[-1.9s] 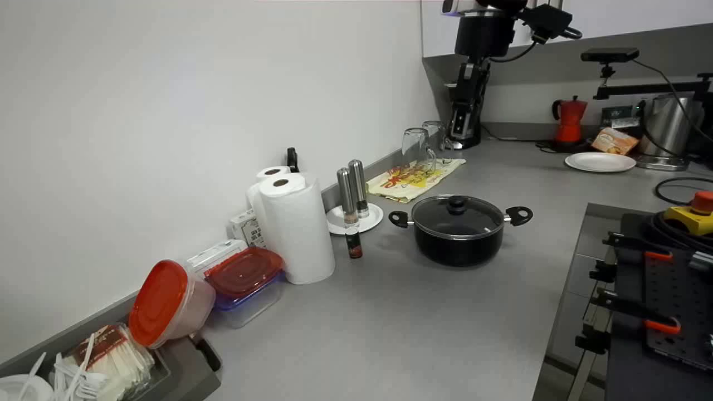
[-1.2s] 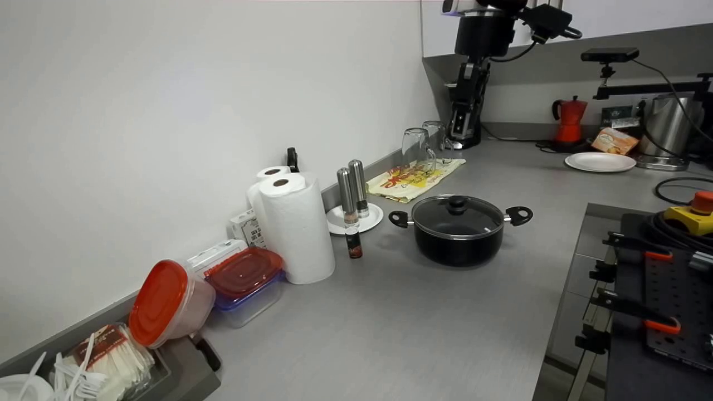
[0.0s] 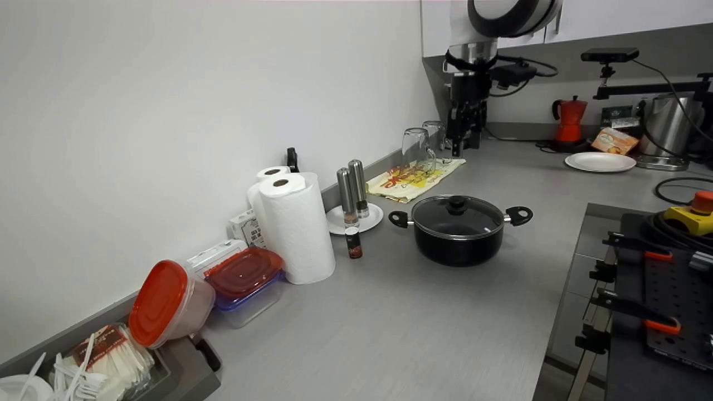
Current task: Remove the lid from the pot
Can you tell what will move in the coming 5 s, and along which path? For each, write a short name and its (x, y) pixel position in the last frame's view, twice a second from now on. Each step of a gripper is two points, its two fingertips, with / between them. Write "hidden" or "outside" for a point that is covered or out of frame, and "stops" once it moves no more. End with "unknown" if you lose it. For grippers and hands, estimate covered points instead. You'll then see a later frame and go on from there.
gripper: (474, 149)/(457, 159) (483, 168)/(465, 180) (472, 167)/(452, 178) (454, 163)/(433, 174) (463, 188)/(443, 201) (468, 196)/(446, 207) (468, 197)/(446, 208) (469, 197)/(447, 207) (471, 198)/(449, 209) (466, 204)/(454, 210) (465, 204)/(454, 209)

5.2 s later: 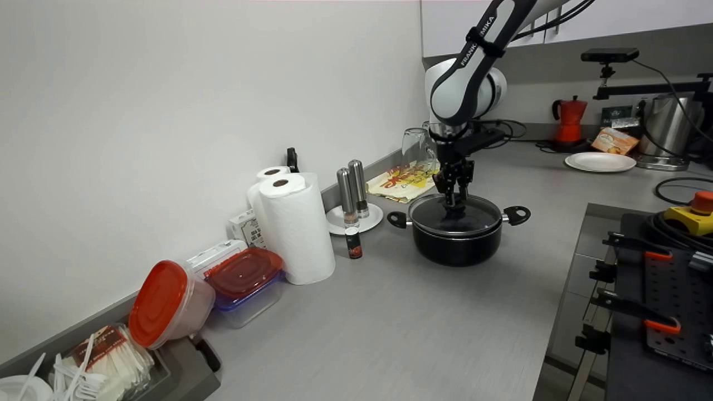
glass lid with black knob: (455, 213) (427, 187) (378, 200) (345, 240) (361, 292) (377, 335) (362, 342) stops
gripper: (464, 201)/(453, 207) (439, 171)/(429, 178) (390, 169)/(383, 180) (347, 214)/(342, 229) (364, 266)/(362, 282) (380, 309)/(379, 328) (367, 315)/(365, 335) (364, 312)/(362, 332) stops

